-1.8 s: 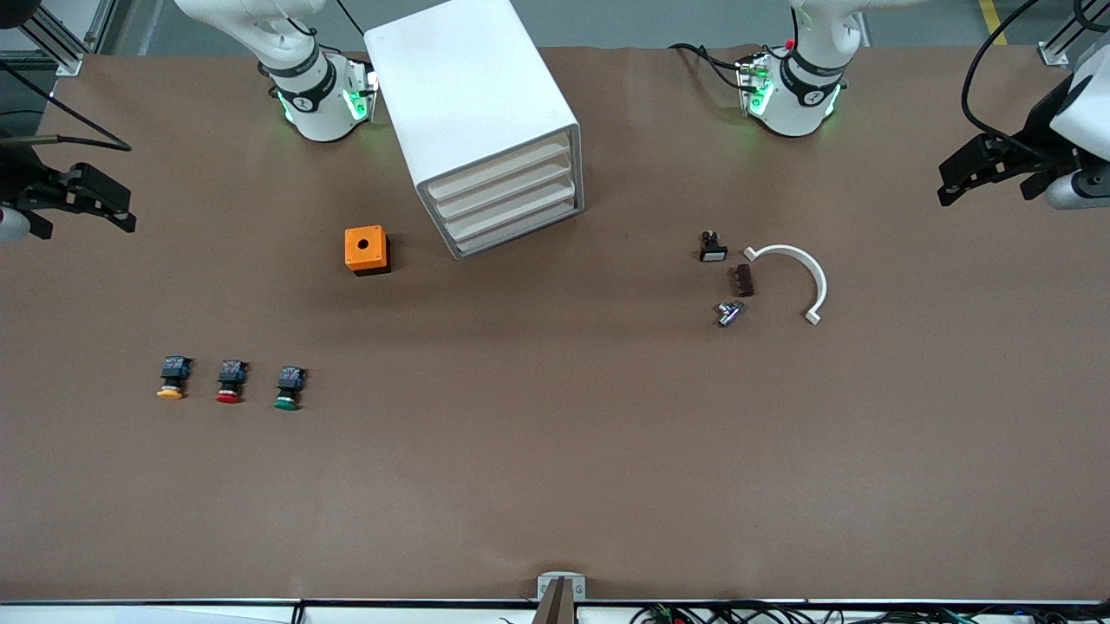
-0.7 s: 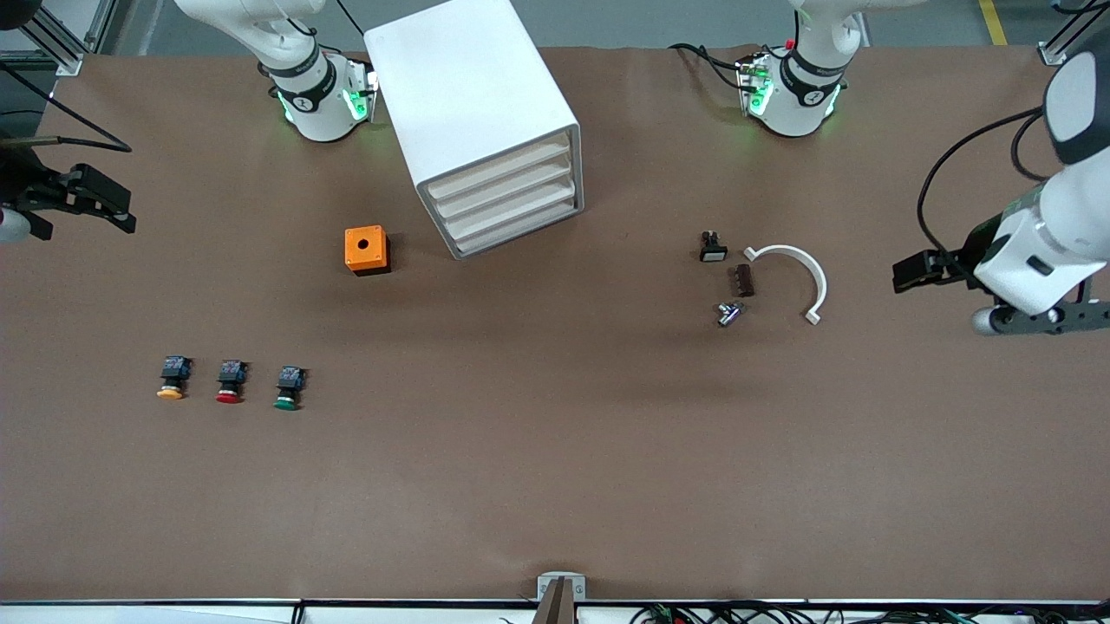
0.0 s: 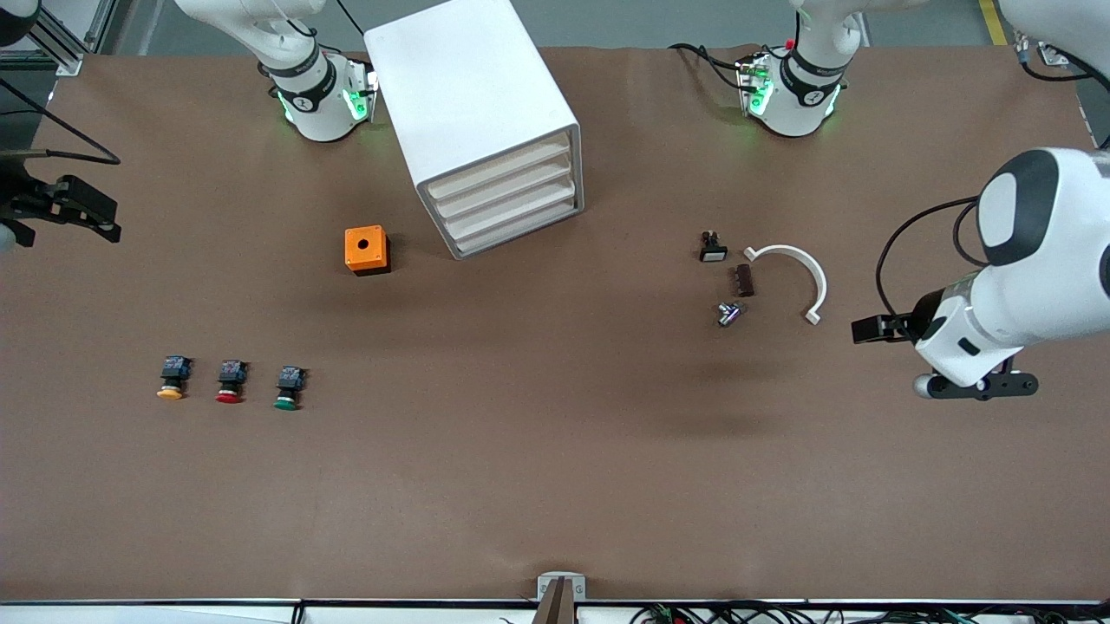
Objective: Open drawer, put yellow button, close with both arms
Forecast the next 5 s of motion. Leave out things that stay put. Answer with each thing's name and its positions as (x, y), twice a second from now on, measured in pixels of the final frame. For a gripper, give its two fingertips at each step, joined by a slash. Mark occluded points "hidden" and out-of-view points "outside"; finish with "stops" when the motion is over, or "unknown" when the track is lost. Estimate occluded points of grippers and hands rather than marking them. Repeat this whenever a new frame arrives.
white cabinet drawer: (477, 111) (477, 111) (477, 111) (477, 111) (477, 111) (477, 111) (477, 111) (477, 111) (477, 111) (478, 113) (486, 133)
robot's left gripper: (858, 337)/(917, 334) (807, 350)/(860, 333) (736, 348)/(776, 311) (671, 327)/(684, 276) (618, 295)/(627, 244) (574, 265)/(572, 218) (549, 247)/(541, 206) (526, 207)/(519, 173) (514, 188)/(509, 162) (507, 173)/(504, 161) (515, 185)/(514, 180)
robot's right gripper: (36, 241)/(116, 236) (57, 290)/(130, 288) (81, 340)/(141, 343) (118, 375)/(170, 378) (120, 374)/(170, 376) (131, 368)/(178, 372) (147, 364)/(192, 368) (152, 365)/(195, 368) (161, 372)/(191, 374) (168, 373)/(188, 375) (172, 374)/(192, 374)

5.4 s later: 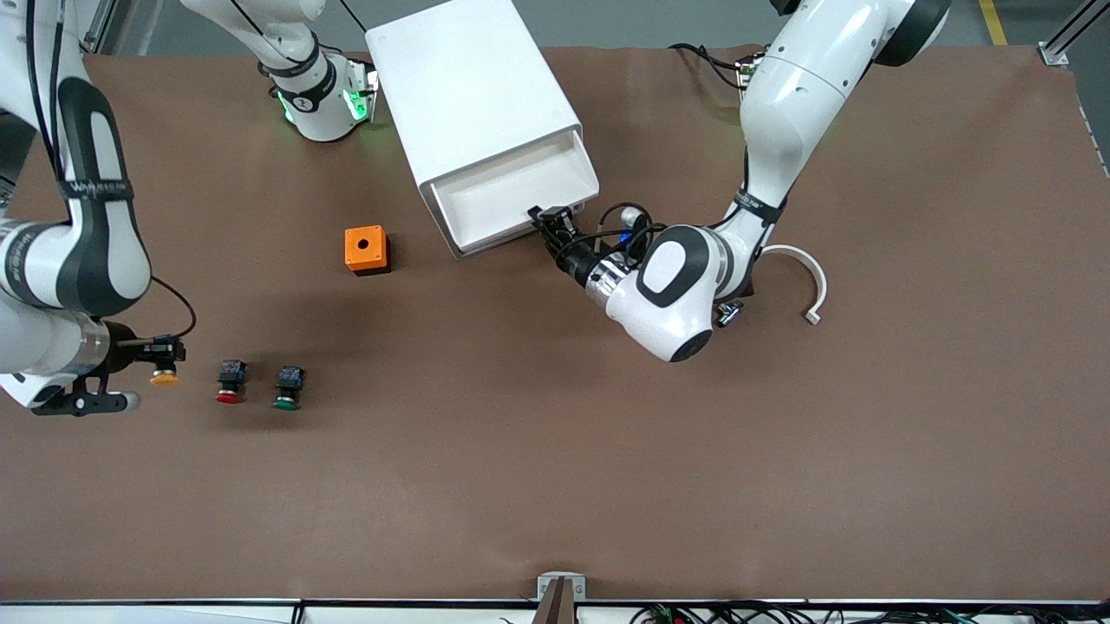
yellow push button: (166, 362) (201, 300) (307, 258) (406, 228) (496, 213) (503, 215) (511, 216) stops
robot's left gripper: (532, 216)/(531, 210) (540, 235)/(539, 225) (568, 290)/(568, 247) (616, 335)/(619, 286) (674, 369)/(680, 317) (694, 365)/(706, 313) (708, 359)/(729, 307) (693, 342)/(736, 304) (704, 315)/(762, 300) (644, 296)/(699, 289) (614, 273)/(668, 266)
robot's right gripper: (158, 356)/(181, 355) (193, 292)/(219, 295) (308, 234)/(331, 246) (441, 191)/(457, 210) (503, 198)/(515, 218) (510, 204)/(520, 223) (515, 202)/(525, 220) (506, 181)/(532, 224) (471, 154)/(498, 204) (406, 143)/(445, 190) (272, 161)/(326, 191)

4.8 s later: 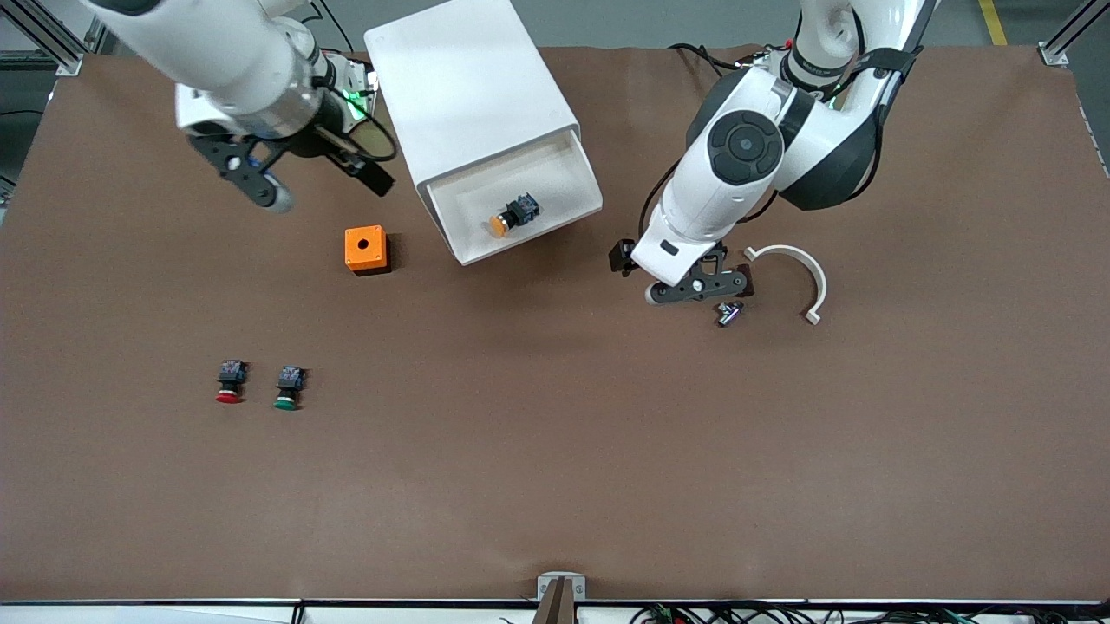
yellow push button: (515, 215) (515, 215) (515, 215) (515, 215) (515, 215) (511, 211) (495, 177) hidden (489, 163) stops
white cabinet drawer: (508, 182) (508, 182) (508, 182) (508, 182) (508, 182) (504, 175) (487, 133) (478, 113) stops
robot's left gripper: (624, 271)/(678, 264) (597, 271)/(649, 265) (570, 273)/(621, 266) (556, 272)/(607, 265) (552, 269)/(602, 262) (527, 243)/(577, 238) (506, 209)/(555, 203) (496, 186)/(544, 180) (501, 198)/(549, 189) (603, 307)/(651, 282) (709, 362)/(752, 328)
robot's right gripper: (335, 147)/(383, 186) (185, 180)/(245, 198) (87, 209)/(151, 216) stops

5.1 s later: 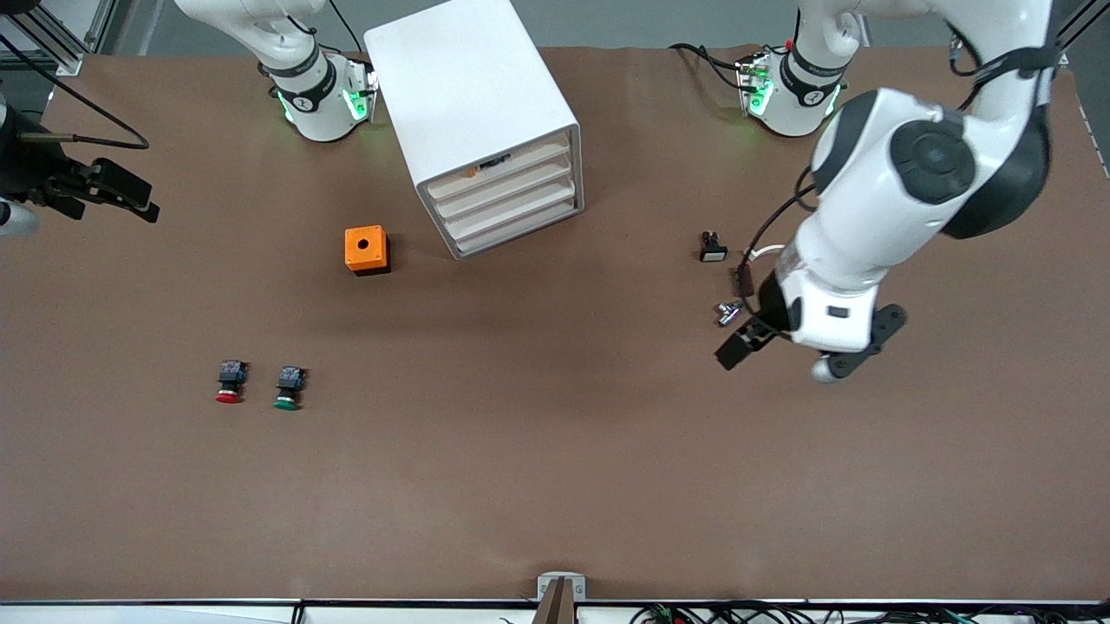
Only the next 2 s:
robot's left gripper: (723, 363)/(766, 328) (831, 344)/(879, 312) (928, 281)/(990, 260) (969, 234)/(1043, 230) (947, 200)/(1021, 194)

